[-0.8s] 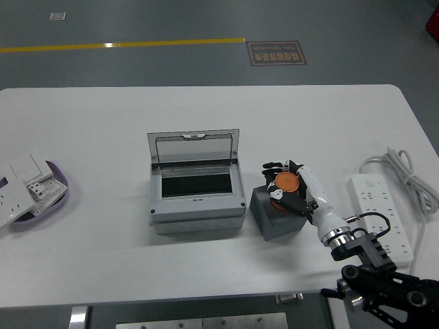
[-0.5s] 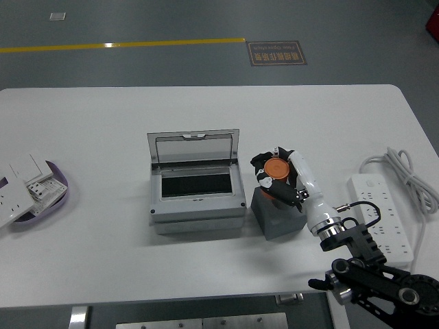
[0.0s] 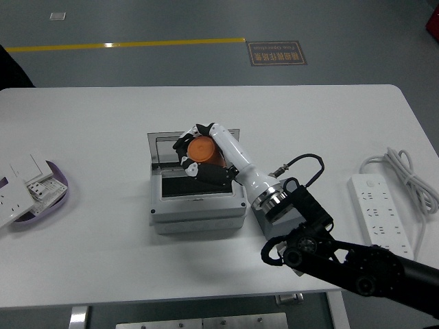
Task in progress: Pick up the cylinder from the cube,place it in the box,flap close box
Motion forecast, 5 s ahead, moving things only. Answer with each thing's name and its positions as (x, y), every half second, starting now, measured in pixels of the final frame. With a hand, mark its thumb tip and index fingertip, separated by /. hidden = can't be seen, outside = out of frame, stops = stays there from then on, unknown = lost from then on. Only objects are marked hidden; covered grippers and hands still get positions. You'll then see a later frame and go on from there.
orange cylinder: (206, 154) (190, 178) (195, 180) (195, 185) (199, 186) (199, 189) (195, 189) stops
transparent hinged box lid: (194, 147) (194, 147) (194, 147) (194, 147) (194, 147) (194, 147) (194, 148) (195, 154) (197, 180) stops
white and black robot hand: (182, 159)/(174, 147) (173, 187)/(167, 171) (178, 188)/(169, 167) (174, 192)/(169, 171) (171, 193)/(169, 158) (161, 171)/(173, 130) (166, 164)/(181, 125) (173, 169)/(186, 134) (175, 195)/(182, 166) (209, 141)/(212, 121) (321, 96)/(323, 69)
human hand on the left: outside (19, 75)/(12, 86) (136, 99)/(137, 112) (171, 121)/(147, 153) (172, 131)/(148, 171) (171, 131)/(149, 172) (173, 131)/(149, 171) (174, 135)/(149, 173) (169, 145)/(135, 175) (62, 47)/(55, 71) outside
human hand on the right: outside (153, 21)/(158, 23) (224, 78)/(226, 84) (234, 119)/(258, 145) (225, 129)/(247, 161) (189, 176)/(204, 200) (201, 156)/(219, 183) (222, 129)/(245, 158) (224, 148)/(257, 175) (149, 86)/(158, 93) outside

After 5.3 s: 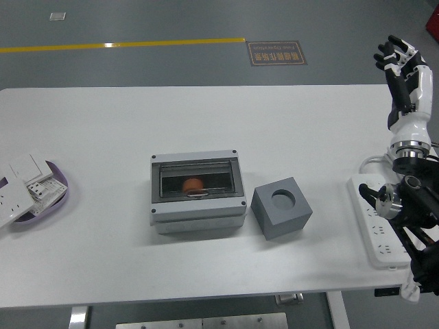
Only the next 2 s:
white and black robot hand: (388, 69)/(390, 38) (403, 48)/(375, 49) (359, 49)/(336, 58) (348, 53)/(328, 56) (337, 60)/(317, 60)

